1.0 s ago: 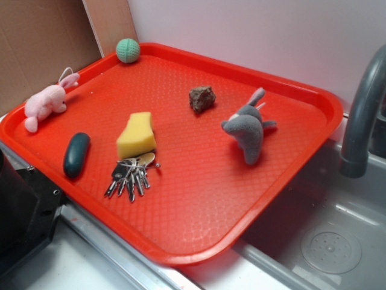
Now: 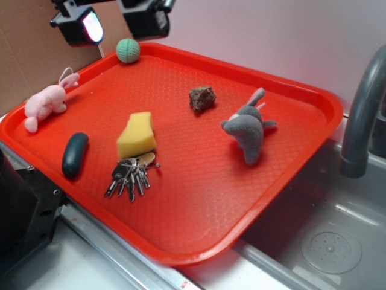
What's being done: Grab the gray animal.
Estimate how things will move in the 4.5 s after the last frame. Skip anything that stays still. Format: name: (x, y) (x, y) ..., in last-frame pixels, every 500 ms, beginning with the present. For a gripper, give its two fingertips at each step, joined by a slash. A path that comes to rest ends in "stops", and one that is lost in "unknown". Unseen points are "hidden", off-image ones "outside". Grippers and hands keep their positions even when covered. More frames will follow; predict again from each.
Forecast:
gray plush animal: (247, 127) (247, 127) (247, 127) (247, 127) (238, 128) (223, 127) (225, 134) (229, 145) (211, 133) (159, 13)
robot's right gripper: (102, 44)/(152, 37) (105, 46)/(158, 35) (156, 66)/(208, 60) (210, 104)/(260, 103) (225, 120)/(255, 121) (219, 122)/(237, 123) (226, 140)/(269, 147) (229, 162)/(268, 169) (209, 135)/(240, 146) (147, 10)/(176, 20)

